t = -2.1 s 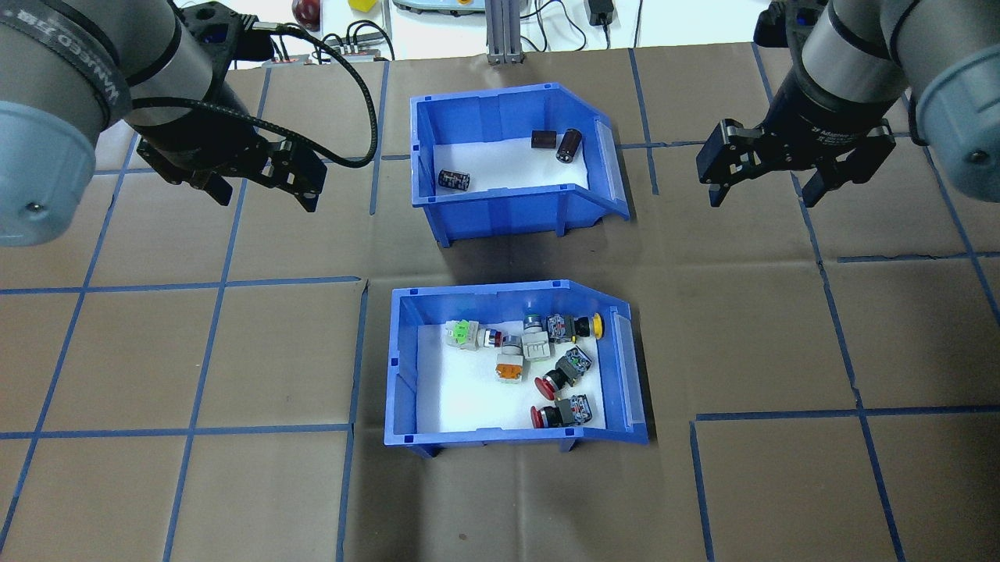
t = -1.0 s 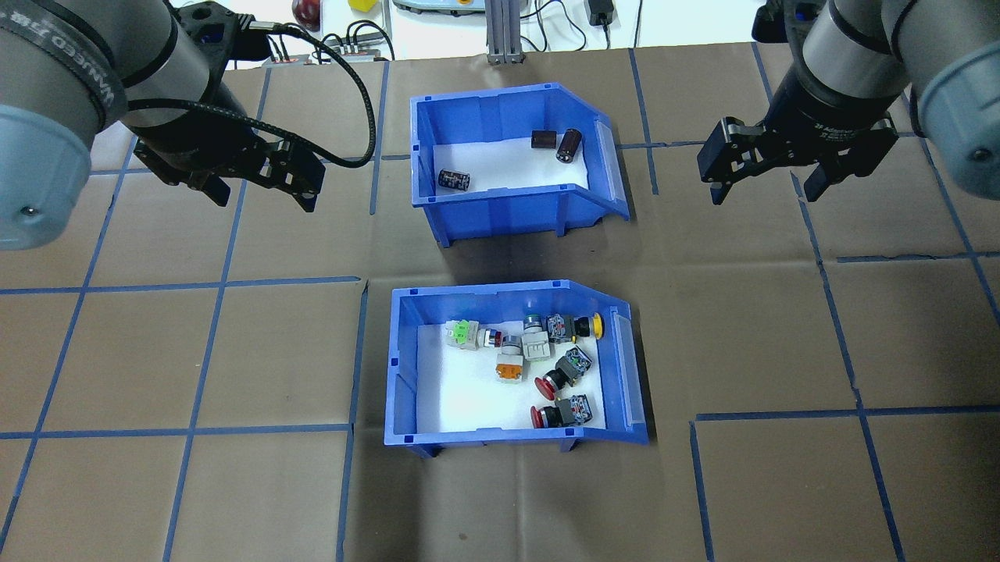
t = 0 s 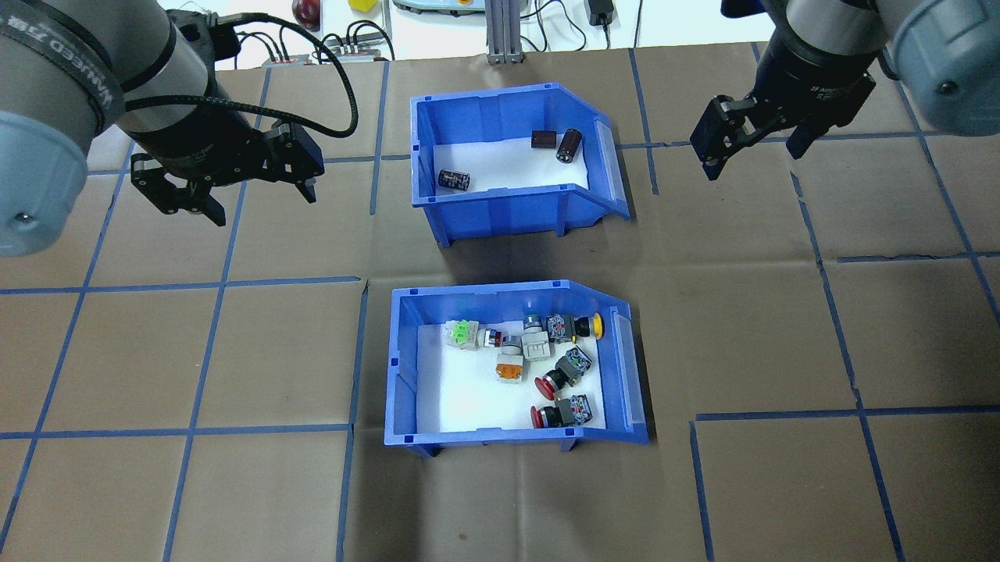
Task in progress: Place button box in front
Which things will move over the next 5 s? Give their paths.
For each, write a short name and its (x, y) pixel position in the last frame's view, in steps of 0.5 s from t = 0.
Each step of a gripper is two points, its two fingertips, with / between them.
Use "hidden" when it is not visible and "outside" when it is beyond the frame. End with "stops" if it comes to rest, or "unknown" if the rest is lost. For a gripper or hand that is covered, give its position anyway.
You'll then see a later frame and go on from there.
blue bin with push buttons: (516, 367) (516, 367) (516, 367) (516, 367) (516, 367) (516, 367) (516, 367) (509, 358) (506, 349) (468, 305) (448, 225)
blue bin with black capacitors: (516, 162) (516, 162) (516, 162) (516, 162) (516, 162) (516, 162) (516, 162) (516, 160) (518, 143) (639, 97) (759, 99)
robot's left gripper: (227, 217)/(310, 198) (240, 275)/(306, 217) (351, 386)/(377, 307) (430, 450)/(433, 371) (453, 481)/(450, 409) (466, 476)/(463, 406) (487, 452)/(485, 437) (499, 433)/(499, 433) (497, 419)/(497, 419) (453, 385)/(453, 385) (416, 291)/(416, 291)
robot's right gripper: (712, 173)/(790, 154) (703, 164)/(759, 126) (637, 151)/(661, 99) (558, 160)/(563, 106) (505, 190)/(501, 141) (504, 220)/(500, 174) (503, 222)/(501, 199) (501, 205)/(500, 201) (515, 169)/(514, 165) (626, 125)/(626, 121) (753, 136)/(752, 132)

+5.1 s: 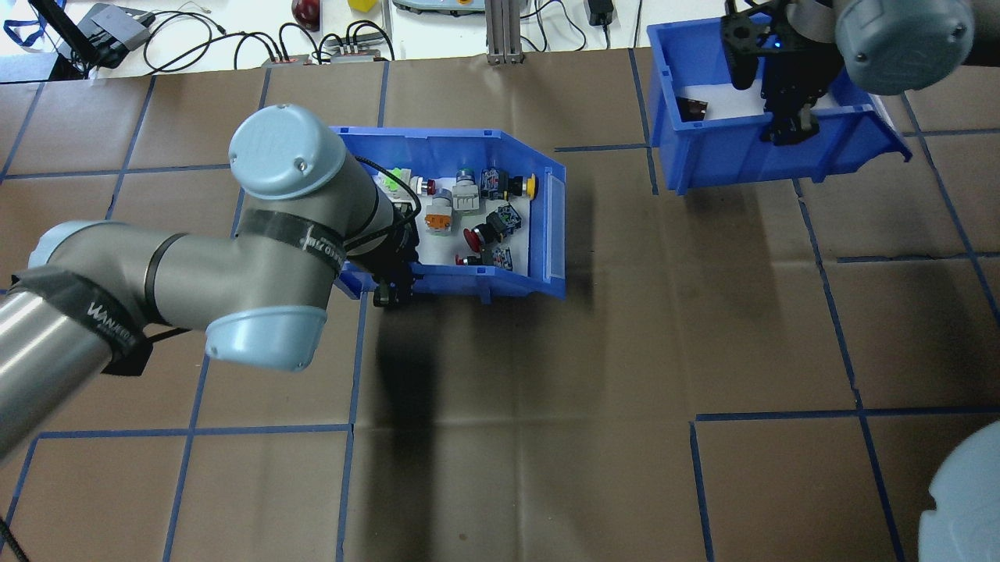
blue bin with push buttons: (447, 214) (479, 152) (504, 153) (513, 162) stops
blue bin with black capacitors: (772, 101) (810, 154) (820, 187) (823, 206) (822, 212) (822, 215) (820, 237) (806, 277) (752, 320) (662, 323) (597, 335)
robot's left gripper: (418, 278)/(418, 278) (454, 205)/(454, 205) (492, 203)/(492, 203) (497, 211)/(497, 211) (497, 219)/(497, 202) (497, 230)/(495, 178) (448, 225)/(472, 172) (315, 205)/(385, 169) (221, 179)/(303, 179) (219, 186)/(299, 192) (218, 218)/(298, 223)
robot's right gripper: (764, 142)/(763, 138) (807, 197)/(805, 193) (822, 232)/(820, 228) (827, 254)/(826, 249) (827, 258)/(826, 253) (826, 262)/(824, 257) (822, 285)/(820, 280) (807, 345)/(805, 339) (743, 383)/(741, 376) (654, 393)/(653, 386) (577, 405)/(577, 399)

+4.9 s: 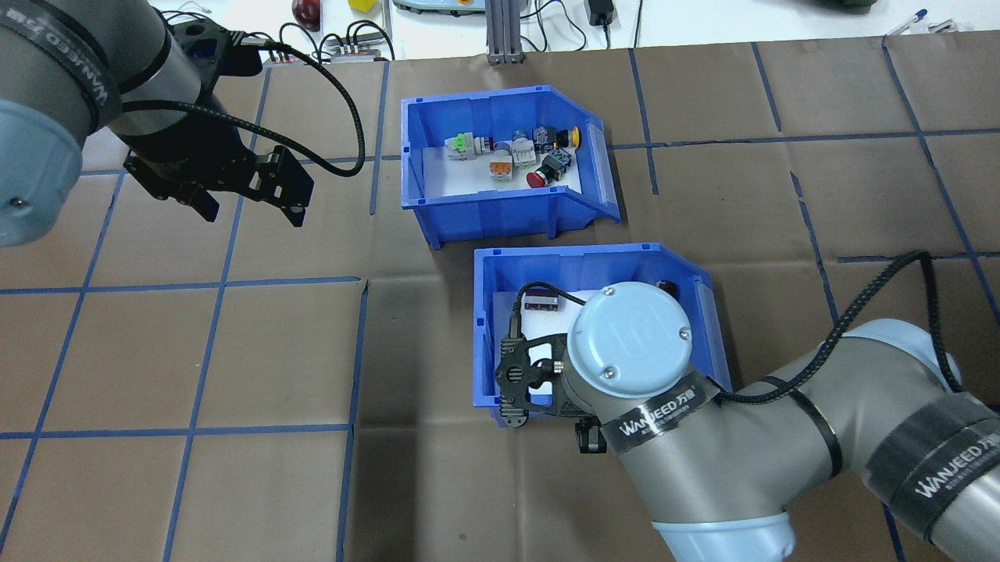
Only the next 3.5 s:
blue bin with black capacitors: (600, 333) (579, 348) (567, 355) stops
robot's right gripper: (583, 403)/(583, 396) (555, 422)/(554, 414) (548, 455)/(546, 384) (556, 432)/(554, 358) (598, 360)/(608, 287) (686, 256)/(722, 193) (710, 203)/(782, 169) (707, 188)/(790, 183)

